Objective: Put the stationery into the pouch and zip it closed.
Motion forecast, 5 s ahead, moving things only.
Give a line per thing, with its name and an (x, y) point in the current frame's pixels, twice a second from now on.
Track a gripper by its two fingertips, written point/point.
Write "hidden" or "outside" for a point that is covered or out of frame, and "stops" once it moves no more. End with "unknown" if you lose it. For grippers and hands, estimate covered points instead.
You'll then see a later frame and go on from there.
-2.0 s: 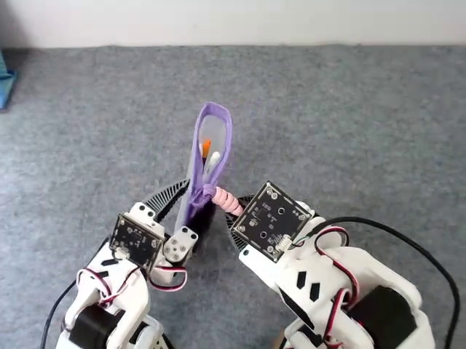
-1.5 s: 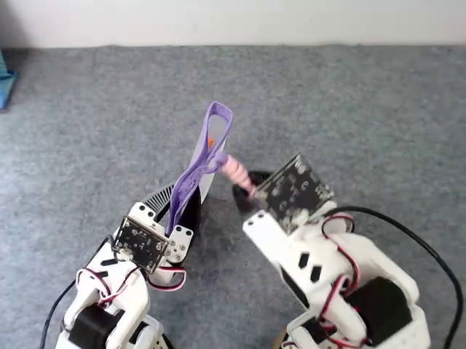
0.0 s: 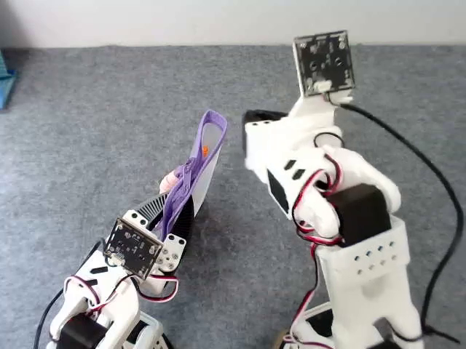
right gripper: (243, 125)/(248, 112) (184, 166)/(192, 155) (171, 181)/(181, 171) (186, 166)/(195, 156) (185, 159)/(195, 148) (175, 175)/(186, 165) (186, 171)/(196, 160) (178, 184)/(188, 172) (181, 180)/(191, 169) (189, 167)/(199, 156) (190, 162)/(199, 152)

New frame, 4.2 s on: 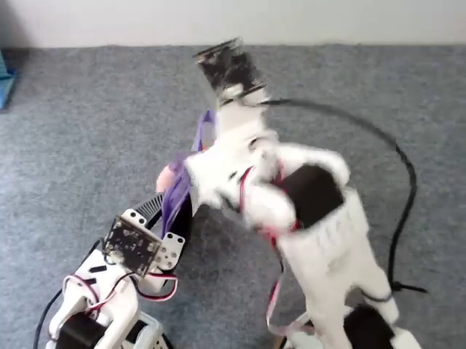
purple-edged mesh pouch: (189, 178) (191, 179) (192, 178) (192, 177) (193, 175) (195, 171) (197, 167) (197, 166) (267, 177) (284, 198) (285, 199)
left gripper: (180, 187)/(189, 191) (182, 189)/(191, 193) (183, 188)/(192, 193) (184, 187)/(192, 192) (184, 187)/(193, 191) (182, 186)/(191, 190) (181, 185)/(190, 189) (181, 185)/(190, 189) (141, 173)/(201, 192) (106, 172)/(166, 177) (104, 191)/(125, 190)
right gripper: (186, 172)/(197, 160) (191, 164)/(201, 154) (189, 160)/(198, 151) (186, 155)/(194, 147) (187, 145)/(194, 138) (202, 113)/(210, 107) (216, 83)/(223, 78) (214, 81)/(221, 76) (273, 86)/(281, 83) (306, 122)/(329, 119) (320, 165)/(341, 162)

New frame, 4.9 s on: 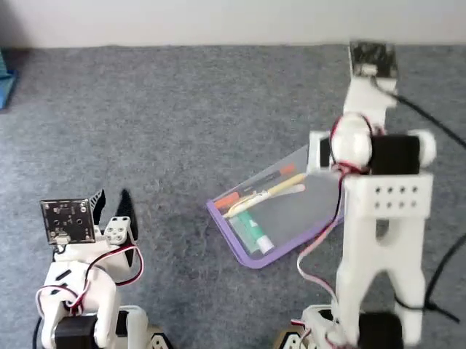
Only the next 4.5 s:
left gripper: (103, 189)/(125, 188) (109, 198)/(123, 198) (133, 218)/(149, 219) (136, 226)/(146, 227) stops
right gripper: (322, 154)/(345, 151) (311, 209)/(323, 205) (301, 233)/(311, 228) (307, 250)/(316, 248) (309, 257)/(318, 256) stops

